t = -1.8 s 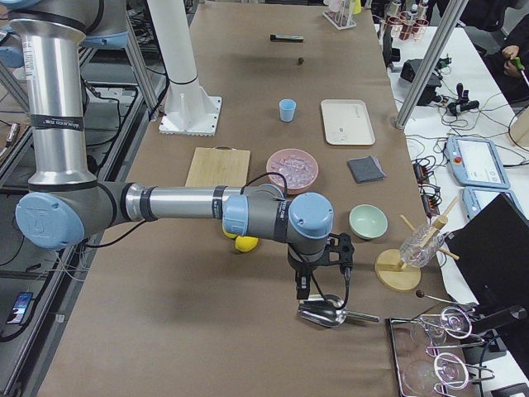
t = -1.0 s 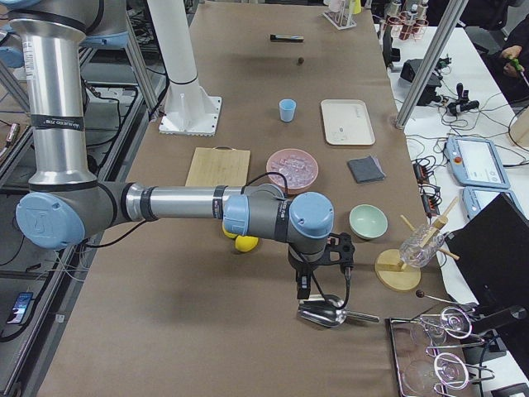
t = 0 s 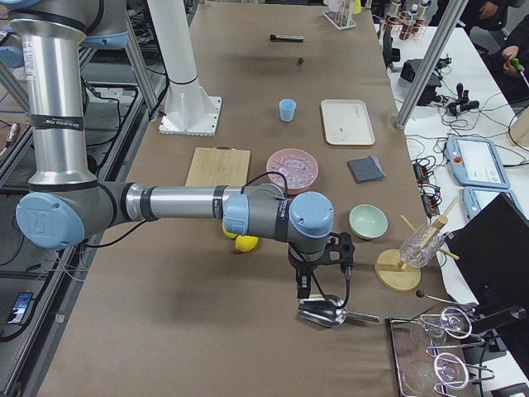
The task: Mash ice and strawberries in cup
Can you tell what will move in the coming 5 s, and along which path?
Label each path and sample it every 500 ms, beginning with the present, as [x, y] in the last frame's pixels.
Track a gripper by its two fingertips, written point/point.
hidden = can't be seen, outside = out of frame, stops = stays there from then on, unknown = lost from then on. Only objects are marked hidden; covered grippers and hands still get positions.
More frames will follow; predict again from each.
robot's right gripper: [302, 259]/[302, 291] [304, 256]/[305, 288] [314, 233]/[315, 262] [314, 187]/[319, 211] [312, 163]/[319, 184] [306, 159]/[316, 175] [297, 162]/[307, 176] [295, 171]/[304, 183] [293, 171]/[301, 181] [292, 174]/[299, 183] [294, 180]/[299, 186]

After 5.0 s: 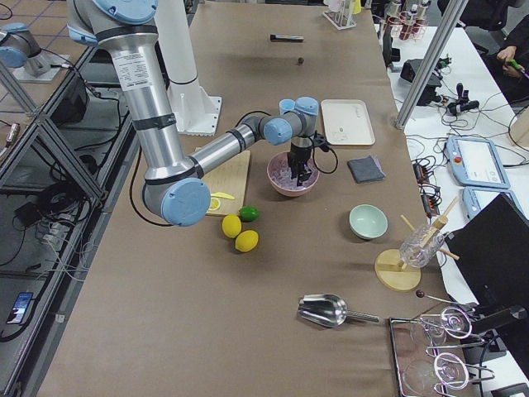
clear ice cube: [298, 183] [301, 169] [304, 156] [302, 140] [295, 120] [289, 102] hidden hidden hidden hidden hidden
robot's right gripper: [293, 180]/[299, 186] [296, 175]/[300, 181] [301, 158]/[306, 163] [298, 129]/[301, 135] [293, 108]/[294, 113] [288, 96]/[289, 101] [286, 96]/[286, 101] [288, 98]/[289, 103] [289, 95]/[290, 105] [294, 100]/[295, 112] [303, 116]/[306, 128]

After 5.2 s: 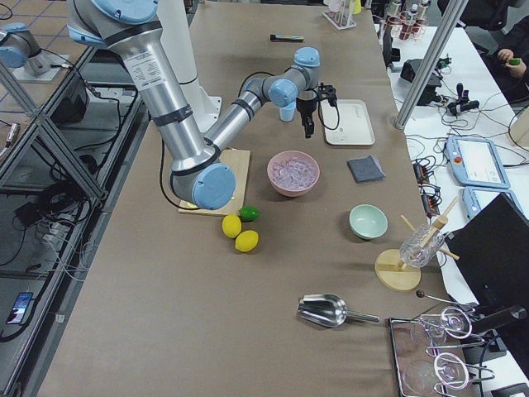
clear ice cube: [285, 178] [285, 178] [285, 178] [285, 178] [285, 178] [285, 178] [287, 172] [290, 159] [292, 144] [291, 122] [290, 99]
robot's right gripper: [304, 126]/[308, 138] [298, 153]/[302, 163] [293, 166]/[297, 175] [288, 167]/[292, 176] [284, 171]/[287, 178] [282, 175]/[285, 180] [283, 173]/[285, 177] [286, 168]/[288, 172] [291, 138]/[293, 142] [289, 108]/[290, 111] [290, 94]/[290, 98]

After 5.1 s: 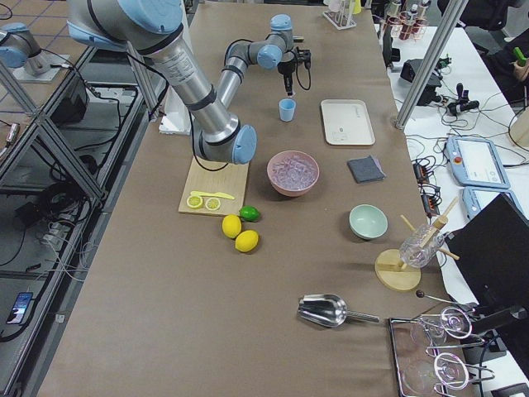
robot's right gripper: [290, 93]/[290, 96] [290, 94]/[290, 97] [289, 96]/[289, 100] [290, 96]/[291, 106] [294, 111]/[297, 121] [293, 132]/[297, 143] [289, 153]/[293, 164] [298, 163]/[300, 171] [299, 160]/[293, 169] [302, 159]/[290, 167] [306, 168]/[293, 175]

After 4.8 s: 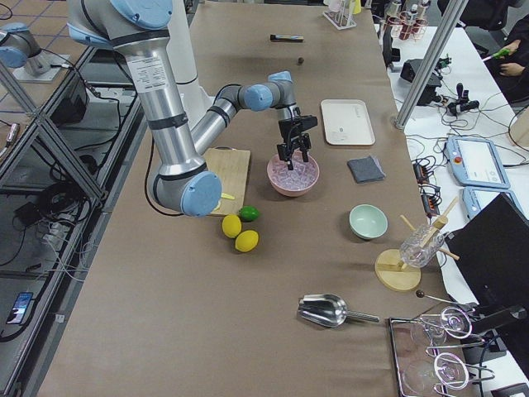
clear ice cube: [303, 184] [303, 184] [303, 184] [303, 184] [303, 184] [304, 185] [305, 184] [303, 159] [301, 125] [297, 106] [293, 102]
robot's right gripper: [305, 164]/[292, 171] [306, 175]/[293, 181] [306, 180]/[295, 185] [305, 183]/[297, 187] [306, 184]/[298, 188] [306, 187]/[301, 190] [306, 186]/[302, 187] [311, 167]/[307, 169] [306, 126]/[303, 129] [294, 100]/[291, 104] [289, 97]/[287, 100]

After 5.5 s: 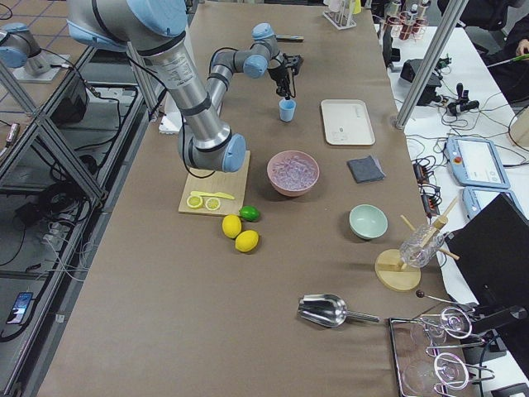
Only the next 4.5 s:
robot's left gripper: outside outside outside outside outside [304, 7]/[303, 12] [305, 33]/[304, 39] [304, 49]/[303, 56] [303, 54]/[301, 62] [306, 56]/[303, 64]
robot's right gripper: [289, 97]/[288, 100] [288, 99]/[288, 102] [290, 101]/[289, 104] [290, 95]/[288, 105] [288, 93]/[286, 106] [294, 101]/[293, 115] [300, 118]/[301, 133] [303, 145]/[308, 163] [307, 176]/[315, 196] [308, 197]/[317, 219]

